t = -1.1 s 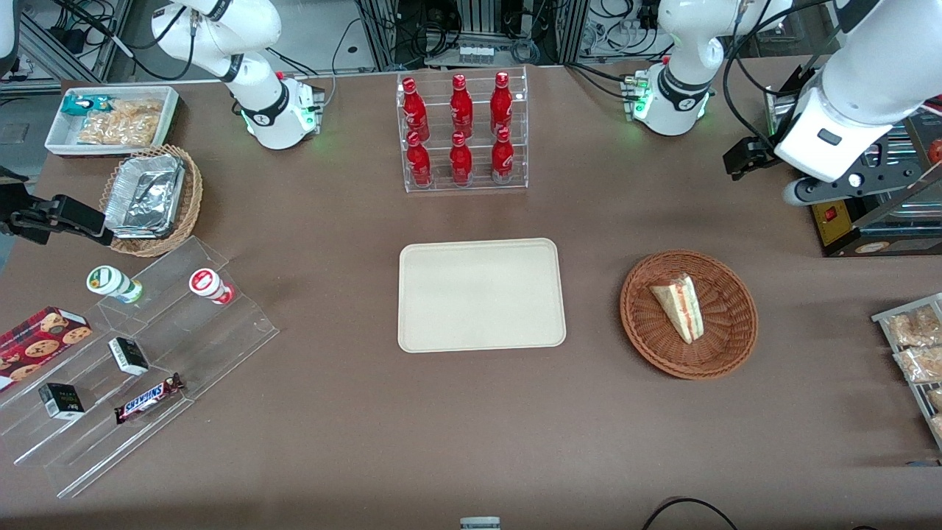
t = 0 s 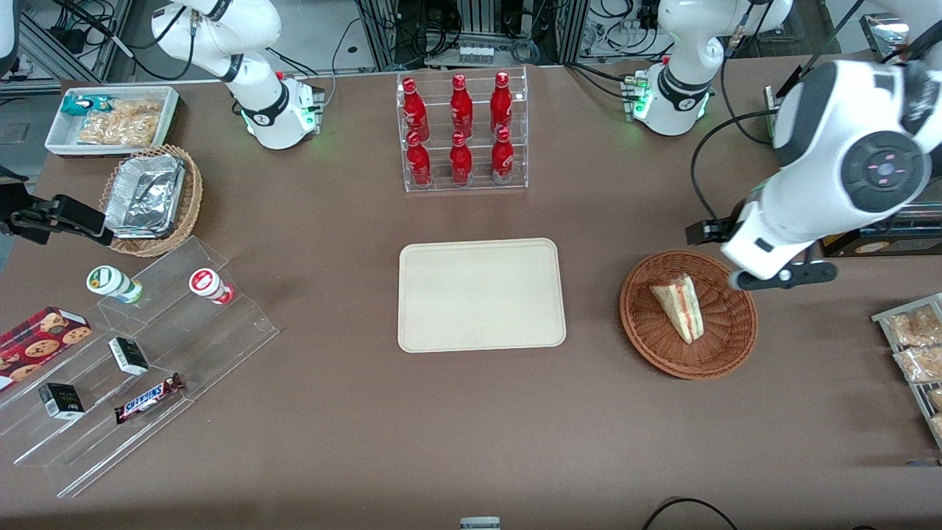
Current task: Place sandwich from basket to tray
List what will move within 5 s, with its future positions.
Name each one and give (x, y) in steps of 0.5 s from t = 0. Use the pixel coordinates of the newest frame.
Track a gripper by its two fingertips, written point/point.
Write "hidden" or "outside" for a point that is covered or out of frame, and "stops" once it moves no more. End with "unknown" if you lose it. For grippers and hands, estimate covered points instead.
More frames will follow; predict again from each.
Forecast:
wedge sandwich: (679, 308) (679, 308) (679, 308) (679, 308) (679, 308) (679, 308) (684, 314) (668, 320) (594, 317) (522, 314) (491, 314)
gripper: (699, 239)/(753, 232) (656, 248)/(703, 239) (677, 268)/(717, 248) (671, 281)/(703, 255) (667, 291)/(696, 265) (668, 298)/(688, 279) (677, 298)/(683, 292) (676, 305)/(682, 300) (589, 285)/(595, 283) (521, 287)/(528, 286) (488, 288)/(494, 286)

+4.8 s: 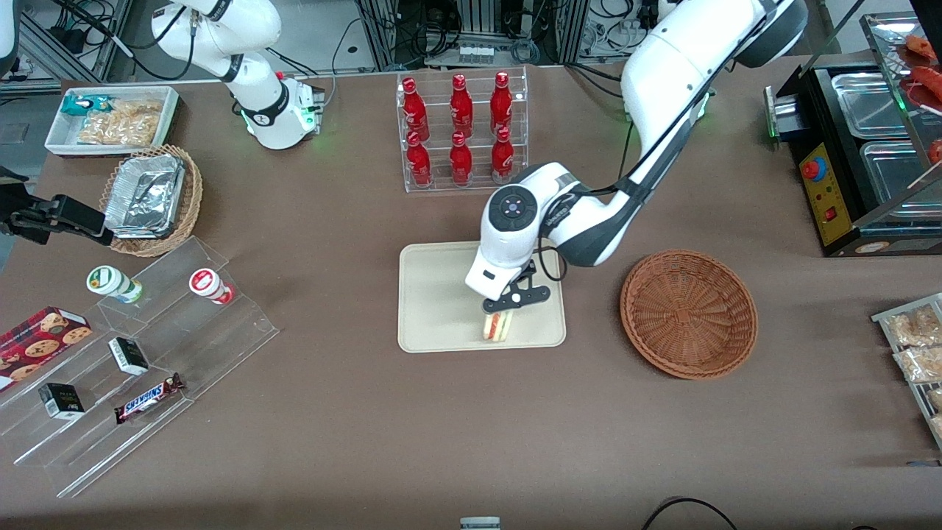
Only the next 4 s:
gripper: (498, 289)/(504, 287) (481, 289)/(487, 287) (476, 293)/(492, 287) (480, 324)/(518, 307) (518, 333)/(559, 311) (661, 277)/(712, 258) (778, 212)/(841, 205) (779, 192)/(842, 186) (771, 193)/(833, 189)

